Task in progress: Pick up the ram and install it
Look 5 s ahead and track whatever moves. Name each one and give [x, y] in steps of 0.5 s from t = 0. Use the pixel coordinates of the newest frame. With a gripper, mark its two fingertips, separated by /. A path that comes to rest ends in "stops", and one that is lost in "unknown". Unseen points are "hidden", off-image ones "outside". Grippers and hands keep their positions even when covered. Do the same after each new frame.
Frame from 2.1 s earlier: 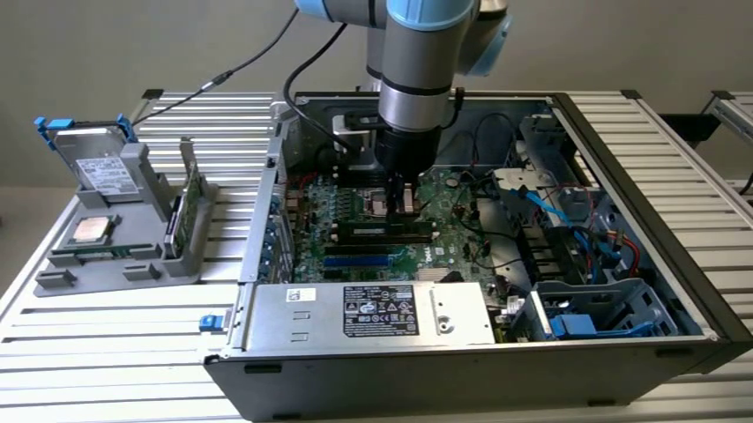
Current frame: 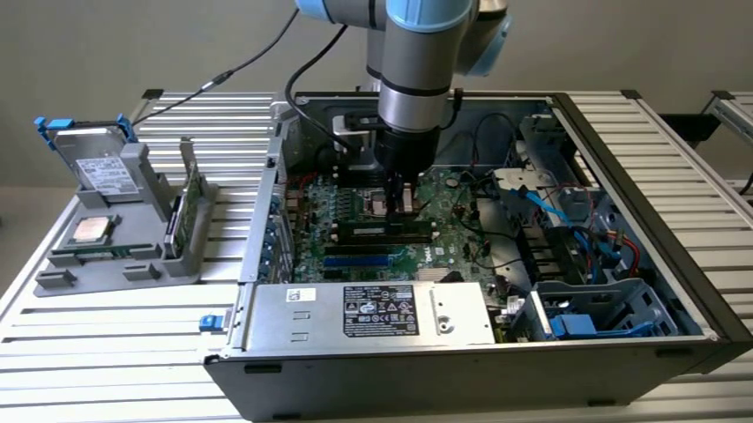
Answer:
gripper: [391, 229]/[392, 231] [391, 229]/[392, 231] [391, 229]/[392, 232] [390, 226]/[392, 236] [390, 218]/[394, 236] [390, 212]/[394, 230] [391, 213]/[394, 226] [392, 218]/[393, 221] stops

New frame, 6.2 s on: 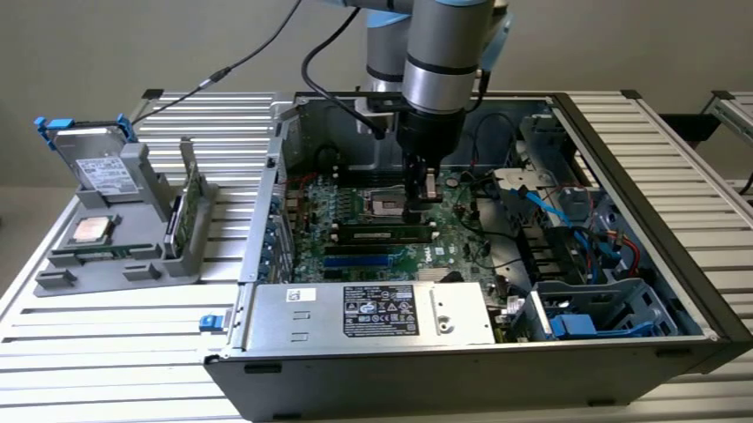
gripper: [411, 219]/[411, 219] [412, 221]/[412, 221] [411, 225]/[411, 225] [411, 226]/[411, 226] [411, 226]/[411, 226] [411, 225]/[411, 225] [411, 226]/[411, 226] [411, 222]/[411, 222] [410, 221]/[410, 221] [404, 221]/[404, 221] [396, 221]/[396, 221]

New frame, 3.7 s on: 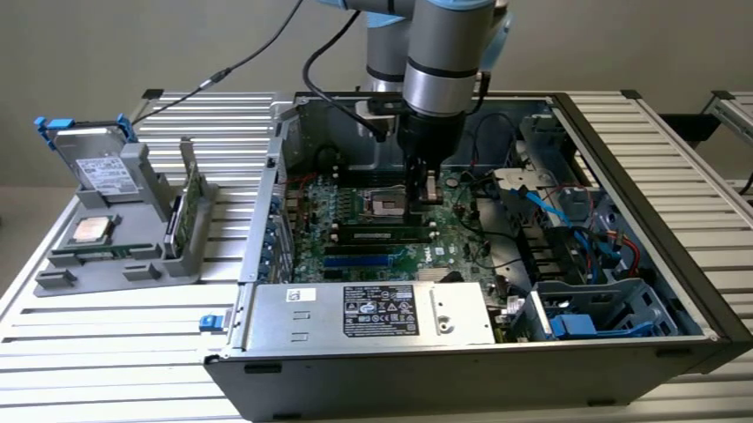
gripper: [411, 221]/[411, 221] [408, 221]/[408, 221] [401, 221]/[401, 221] [393, 221]/[393, 221] [385, 221]/[385, 222] [382, 222]/[382, 222] [382, 223]/[382, 223] stops

